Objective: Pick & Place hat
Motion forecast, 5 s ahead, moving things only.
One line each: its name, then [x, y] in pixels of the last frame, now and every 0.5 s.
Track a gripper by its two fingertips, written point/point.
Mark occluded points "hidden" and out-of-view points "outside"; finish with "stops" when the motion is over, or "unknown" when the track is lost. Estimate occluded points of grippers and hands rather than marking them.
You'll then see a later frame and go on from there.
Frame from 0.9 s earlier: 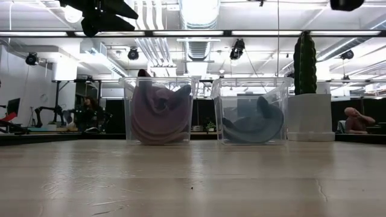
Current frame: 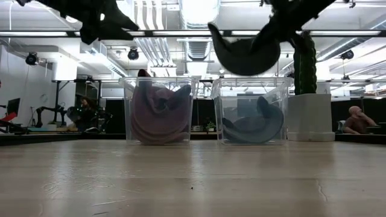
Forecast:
dark green beanie hat: [247, 54] [245, 86] [248, 92] [251, 102] [252, 107] [252, 110] [252, 113] stops
robot's left gripper: [131, 35]/[136, 26] [129, 43]/[135, 35] [129, 39]/[134, 30] [127, 35]/[132, 26] [126, 34]/[132, 25] [126, 34]/[132, 25] [125, 30]/[130, 19] [112, 23]/[112, 13] [101, 31]/[99, 20] [96, 41]/[94, 30] [98, 59]/[96, 50]
robot's right gripper: [257, 45]/[257, 45] [253, 72]/[253, 72] [255, 79]/[255, 79] [255, 78]/[260, 82] [264, 66]/[269, 70] [255, 58]/[257, 60] [263, 16]/[263, 16] [282, 24]/[282, 24] [283, 36]/[283, 36] [296, 44]/[296, 44] [297, 57]/[297, 57]

